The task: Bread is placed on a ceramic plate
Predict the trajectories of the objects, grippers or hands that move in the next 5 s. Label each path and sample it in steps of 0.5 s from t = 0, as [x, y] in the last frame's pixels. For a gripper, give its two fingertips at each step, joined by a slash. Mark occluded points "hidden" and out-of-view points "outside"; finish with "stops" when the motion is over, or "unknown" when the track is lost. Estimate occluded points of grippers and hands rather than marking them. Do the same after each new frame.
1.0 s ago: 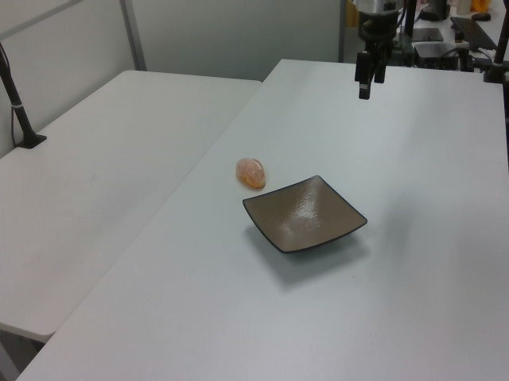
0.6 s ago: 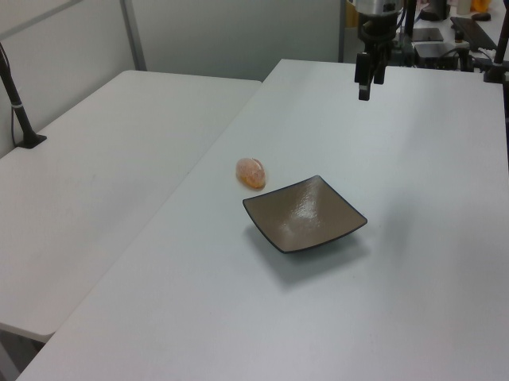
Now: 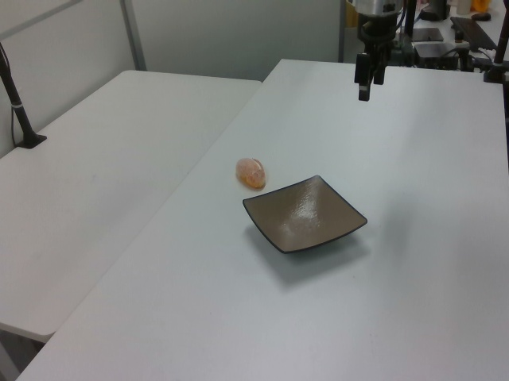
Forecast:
bread roll: [251, 173] [251, 173] [251, 173] [251, 173] [251, 173] [251, 173] [252, 172] [250, 169] [258, 147] [287, 157] [303, 193]
gripper: [378, 85]/[364, 100] [372, 89]/[356, 104] [333, 101]/[306, 109] [297, 115]/[266, 118] [277, 148]/[247, 153] [270, 162]/[240, 166] [264, 166]/[243, 169] [259, 168]/[245, 170] [263, 134]/[249, 136] [296, 147]/[282, 151] [312, 182]/[299, 189]

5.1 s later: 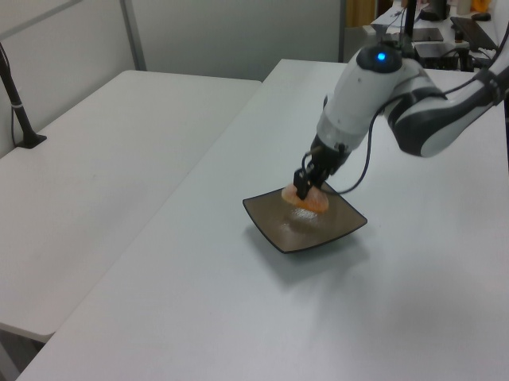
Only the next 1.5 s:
bread roll: [305, 198] [308, 214] stops
gripper: [313, 188]/[300, 195] [322, 195]/[295, 211] [326, 175]/[302, 194] [363, 130]/[352, 152]

